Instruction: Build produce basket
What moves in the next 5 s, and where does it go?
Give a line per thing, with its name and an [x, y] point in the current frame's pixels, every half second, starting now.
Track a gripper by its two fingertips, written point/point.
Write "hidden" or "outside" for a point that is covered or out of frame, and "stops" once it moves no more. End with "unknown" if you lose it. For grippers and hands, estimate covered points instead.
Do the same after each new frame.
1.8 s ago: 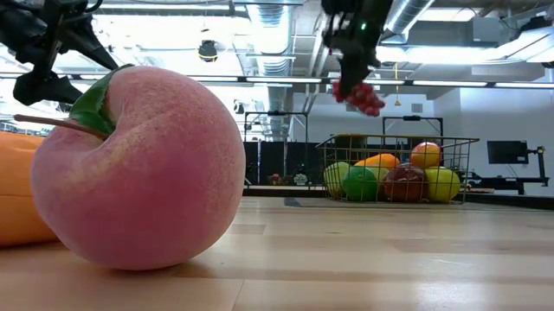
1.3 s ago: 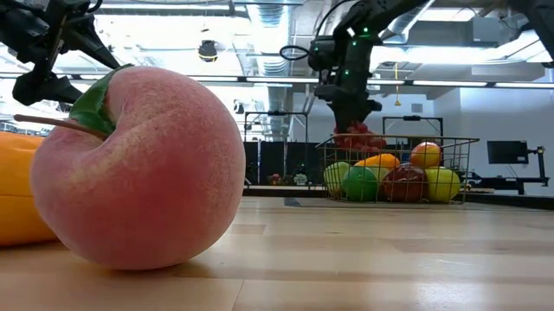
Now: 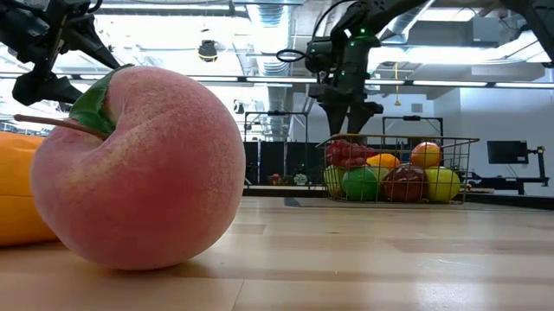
dark red apple: hidden hidden hidden hidden hidden hidden hidden hidden [206, 187] [279, 184] [305, 184]
robot's left gripper: [100, 106]/[120, 71] [97, 108]/[116, 72] [74, 135]/[87, 109] [81, 164]/[74, 159] [117, 194]/[114, 190] [187, 167]/[198, 143] [93, 129]/[93, 125] [73, 182]/[80, 180] [147, 193]/[157, 182] [235, 187]/[246, 173] [205, 139]/[219, 129]
robot's right gripper: [333, 140]/[349, 143] [320, 72]/[333, 85] [304, 27]/[315, 51] [306, 11]/[317, 40] [306, 10]/[317, 38] [312, 9]/[322, 38] [312, 3]/[322, 33] outside/[321, 31] outside/[321, 30] [308, 39]/[315, 63] [297, 52]/[308, 92]

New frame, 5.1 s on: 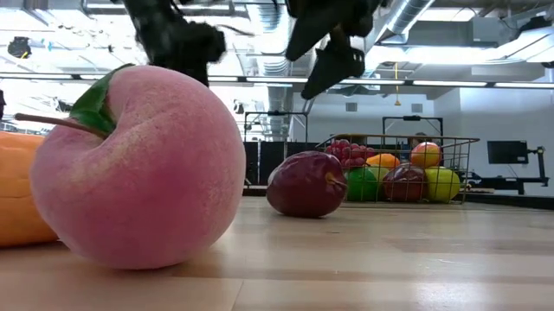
dark red apple: [306, 184] [301, 185] [297, 186] [302, 183] [332, 164] [362, 144] [383, 133] [392, 137] [394, 146] [391, 150] [387, 152]
robot's left gripper: [195, 126]/[210, 111] [175, 44]/outside [172, 14]/outside [173, 14]/outside [172, 15]/outside [173, 19]/outside [173, 20]/outside [174, 20]/outside [174, 21]/outside [174, 20]/outside [136, 31]/outside
robot's right gripper: [286, 57]/[304, 97] [284, 103]/[308, 133] [273, 183]/[303, 199] [284, 187]/[307, 198] [297, 79]/[317, 102] [347, 110]/[371, 118] [373, 137]/[387, 137] [392, 140]/[395, 139] [397, 153]/[398, 151] [401, 152]/[400, 149] [347, 86]/[354, 107]

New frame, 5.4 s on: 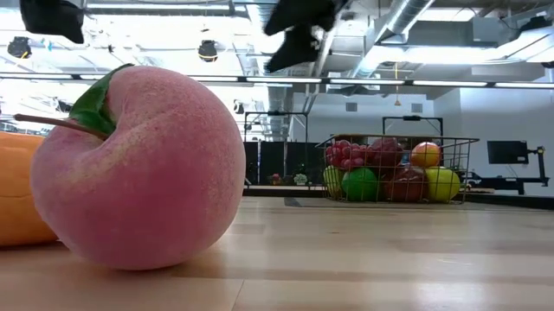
red-orange mango: hidden hidden hidden hidden [216, 92] [263, 86] [330, 90] [351, 133] [344, 144] [344, 151] [344, 151]
robot's left gripper: [81, 41]/outside [72, 52]/outside [76, 55]/[74, 7] [80, 56]/[80, 10] [82, 57]/[85, 12] [90, 58]/[95, 16] [114, 62]/[126, 30] [132, 72]/[152, 51] [134, 76]/[155, 57] [131, 77]/[150, 56] [120, 73]/[127, 44]
robot's right gripper: [265, 33]/[270, 71] [156, 76]/[176, 109] [139, 190]/[167, 197] [169, 209]/[188, 207] [194, 163]/[204, 168] [282, 81]/[285, 91] [339, 93]/[341, 98] [364, 141]/[364, 143] [356, 149]/[355, 149] [367, 141]/[365, 140] [325, 68]/[326, 94]

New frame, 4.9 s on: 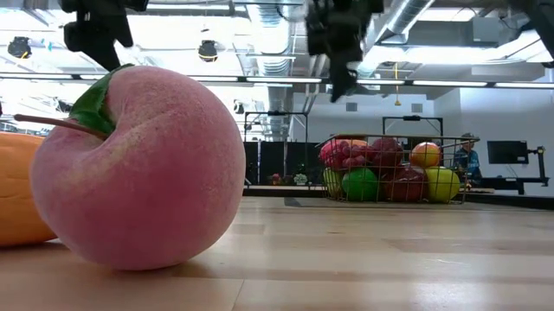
pink peach with leaf: [138, 168] [138, 168] [154, 168] [170, 168] [200, 168] [284, 164] [348, 149] [381, 119] [395, 125] [395, 143] [396, 143]
robot's left gripper: [121, 74]/[130, 46] [115, 69]/[119, 38] [110, 67]/[112, 34] [110, 68]/[113, 36] [112, 69]/[115, 37] [118, 69]/[123, 40] [121, 69]/[129, 42] [121, 69]/[133, 42] [126, 72]/[144, 48] stops
robot's right gripper: [331, 82]/[335, 104] outside/[261, 19] outside/[221, 56] [80, 49]/[176, 135] [130, 137]/[218, 195] [191, 174]/[243, 203] [305, 101]/[308, 112] [348, 79]/[357, 82] [376, 124]/[391, 122] [371, 141]/[390, 138] [334, 88]/[353, 101]

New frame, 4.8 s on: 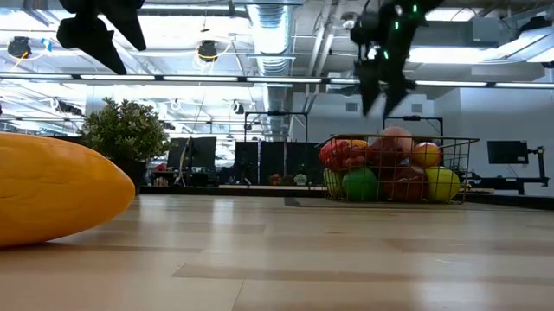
pink peach with leaf: [396, 143] [396, 143] [396, 143] [396, 143] [396, 143] [396, 143] [396, 143] [396, 143] [397, 145] [401, 150] [404, 155]
orange papaya: [9, 189] [9, 189] [9, 189] [24, 189] [64, 188] [155, 132] [271, 77] [346, 97] [367, 129] [372, 136] [377, 143]
robot's left gripper: [125, 74]/[143, 50] [118, 76]/[131, 52] [107, 80]/[119, 61] [97, 83]/[106, 69] [100, 83]/[108, 69] [102, 82]/[110, 69] [105, 81]/[117, 69] [111, 80]/[129, 68] [116, 77]/[137, 65] stops
robot's right gripper: [364, 121]/[385, 121] [286, 41]/[299, 72] [158, 17]/[172, 61] outside outside/[54, 208] [97, 134]/[118, 157] [268, 76]/[269, 92] [338, 98]/[344, 108] [362, 139]/[360, 139] [368, 153]/[361, 153] [367, 140]/[361, 140]

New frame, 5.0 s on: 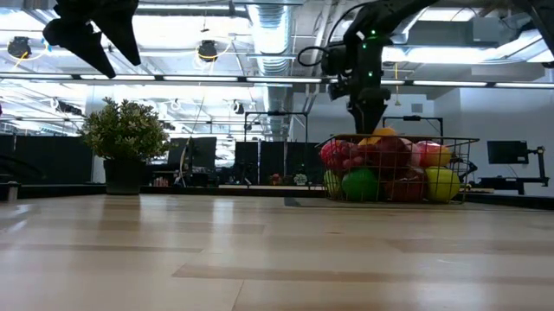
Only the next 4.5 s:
robot's left gripper: [115, 78]/[138, 65] [137, 43]/[158, 22] [170, 3]/outside [151, 59]/[161, 33] [153, 89]/[162, 61] [126, 88]/[135, 62] [138, 122]/[148, 98] stops
robot's right gripper: [367, 140]/[361, 140] [371, 74]/[372, 80] [406, 25]/[409, 48] outside/[429, 25] [411, 17]/[403, 57] [441, 11]/[427, 51] [424, 69]/[421, 104] [421, 83]/[420, 112] stops

